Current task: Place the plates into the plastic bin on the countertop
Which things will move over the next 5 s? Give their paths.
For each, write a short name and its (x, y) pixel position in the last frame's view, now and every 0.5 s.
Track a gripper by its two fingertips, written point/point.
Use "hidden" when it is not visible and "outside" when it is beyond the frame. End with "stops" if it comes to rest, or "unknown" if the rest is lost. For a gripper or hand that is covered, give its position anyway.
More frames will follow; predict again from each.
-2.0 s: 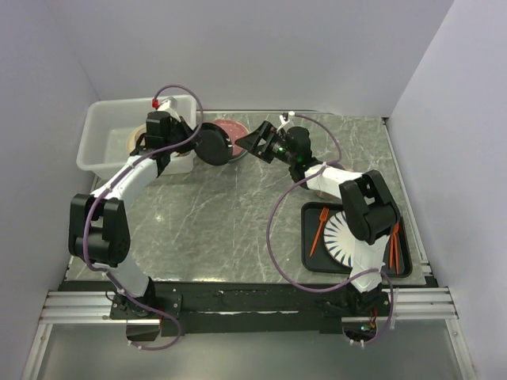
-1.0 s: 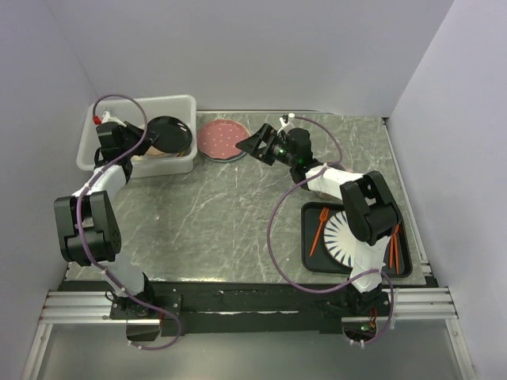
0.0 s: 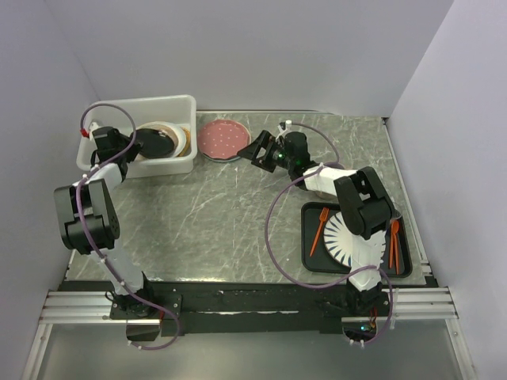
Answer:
pink polka-dot plate: (223, 139) (223, 139) (223, 139) (223, 139) (223, 138) (223, 138) (222, 139) (222, 145) (228, 155) (237, 170) (241, 179)
cream and blue plate: (224, 141) (224, 141) (224, 141) (224, 141) (224, 141) (224, 141) (224, 142) (224, 146) (228, 157) (236, 172) (240, 181)
robot's left gripper: (139, 145)/(141, 142) (133, 145)/(144, 126) (127, 149)/(139, 129) (128, 146)/(142, 127) (141, 143)/(157, 127) (142, 143)/(158, 127) (143, 143)/(159, 127) (143, 141)/(160, 125) (152, 138)/(169, 124) (185, 160)/(203, 151) (205, 182)/(220, 177)
robot's right gripper: (239, 153)/(252, 161) (239, 152)/(252, 160) (238, 148)/(252, 156) (235, 141)/(249, 149) (235, 140)/(246, 146) (237, 144)/(246, 149) (242, 144)/(243, 145) (247, 146)/(247, 146) (253, 153)/(253, 153) (263, 169)/(263, 169) (268, 178)/(268, 178)

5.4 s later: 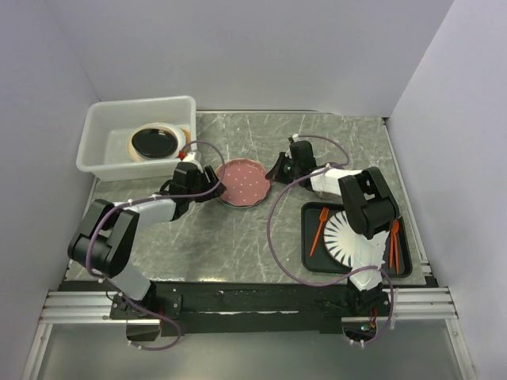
pink polka-dot plate: (243, 182) (244, 181) (245, 180) (244, 180) (244, 182) (241, 182) (230, 164) (218, 147) (193, 137) (171, 127) (160, 129)
robot's left gripper: (212, 191)/(225, 187) (218, 188)/(227, 185) (221, 183)/(221, 183) (220, 183)/(220, 183) (219, 183)/(219, 183) (218, 179)/(218, 179) (214, 161)/(214, 161) (189, 146)/(189, 146) (167, 141)/(167, 140) (143, 133)/(144, 132) (133, 134)/(133, 134)
robot's right gripper: (267, 178)/(267, 178) (268, 178)/(268, 178) (269, 176)/(270, 177) (261, 180)/(275, 185) (261, 177)/(278, 183) (263, 177)/(280, 182) (263, 174)/(281, 179) (264, 170)/(281, 174) (261, 174)/(277, 179) (259, 178)/(275, 183) (258, 180)/(274, 186)

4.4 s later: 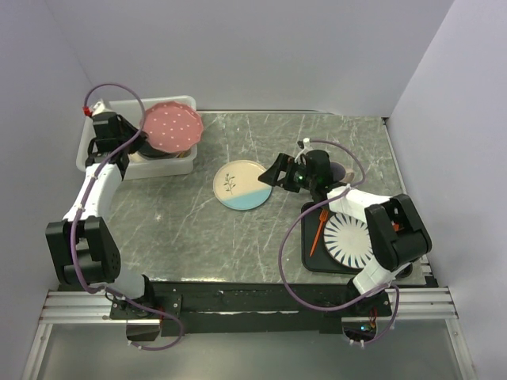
pink polka-dot plate: (172, 127) (161, 129) (159, 134) stops
robot's left gripper: (145, 133)/(145, 133) (134, 133)/(134, 133) (136, 147)/(136, 147) (128, 147)/(139, 130) (119, 137)/(132, 117) (159, 138)/(177, 123) (195, 179)/(214, 170) (212, 200)/(230, 191) (222, 193)/(236, 184) (223, 193)/(234, 185) (233, 197)/(237, 195)

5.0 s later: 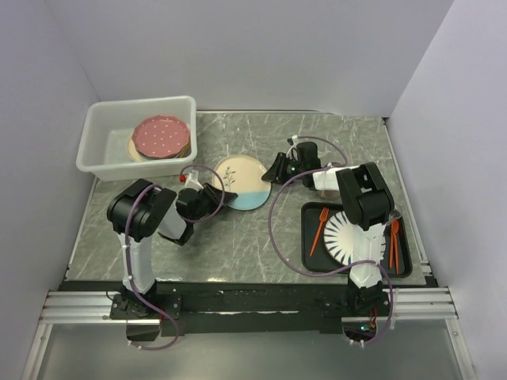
cream and blue plate: (242, 182) (244, 182) (245, 183) (242, 183) (225, 174) (204, 152) (174, 128) (162, 127) (159, 130) (159, 133) (160, 134)
robot's left gripper: (234, 197)/(236, 195) (237, 194)/(238, 193) (237, 196)/(239, 194) (236, 196)/(237, 195) (222, 186)/(224, 185) (199, 165)/(201, 163) (170, 141)/(172, 139) (159, 140)/(161, 138) (157, 142)/(158, 140) (147, 144)/(155, 128) (124, 146)/(138, 127)
robot's right gripper: (262, 179)/(267, 180) (261, 178)/(268, 180) (256, 180)/(270, 184) (254, 183)/(269, 187) (253, 177)/(268, 181) (250, 180)/(264, 182) (249, 181)/(263, 184) (248, 182)/(262, 185) (247, 185)/(262, 188) stops

